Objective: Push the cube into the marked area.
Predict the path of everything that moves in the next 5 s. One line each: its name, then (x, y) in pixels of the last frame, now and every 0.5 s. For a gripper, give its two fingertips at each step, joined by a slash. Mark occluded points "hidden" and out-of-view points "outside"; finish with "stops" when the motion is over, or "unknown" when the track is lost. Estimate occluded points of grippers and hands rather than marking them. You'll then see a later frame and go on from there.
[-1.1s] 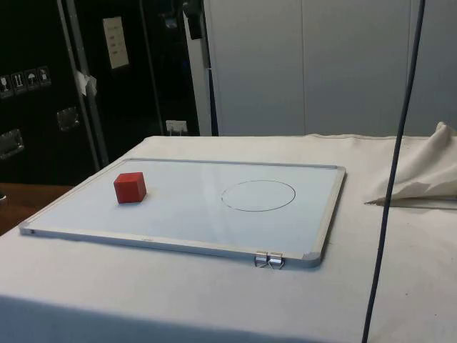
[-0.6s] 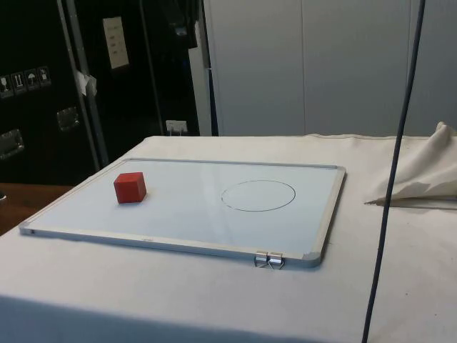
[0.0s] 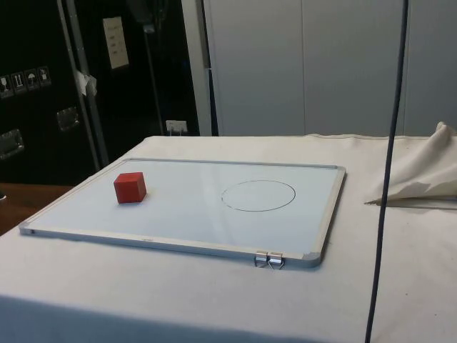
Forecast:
black robot gripper: (160, 55)/(162, 54) (120, 71)/(123, 70) (93, 96)/(96, 94) (80, 120)/(83, 119) (78, 146)/(81, 145) (85, 166)/(88, 164) (92, 177)/(95, 174) (102, 180)/(104, 178) (111, 184)/(114, 181) (116, 182)/(119, 180) (124, 182)/(127, 180)

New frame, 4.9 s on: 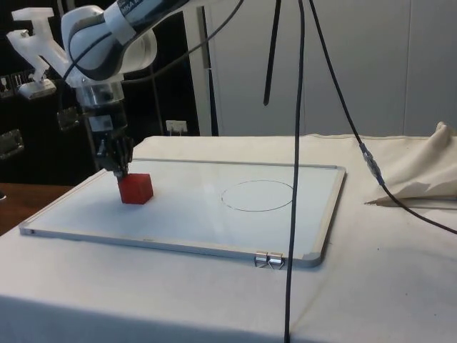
red cube: (136, 189) (147, 192) (155, 196) (162, 197) (175, 195) (189, 191) (209, 190) (230, 189) (251, 188) stops
black robot gripper: (121, 182)/(124, 179) (134, 184)/(136, 182) (138, 193)/(141, 191) (142, 205)/(145, 202) (156, 205)/(159, 203) (170, 197)/(172, 194) (190, 194)/(193, 192) (211, 191)/(213, 189) (231, 188)/(233, 186) (213, 179)/(215, 177) (198, 168)/(200, 165)

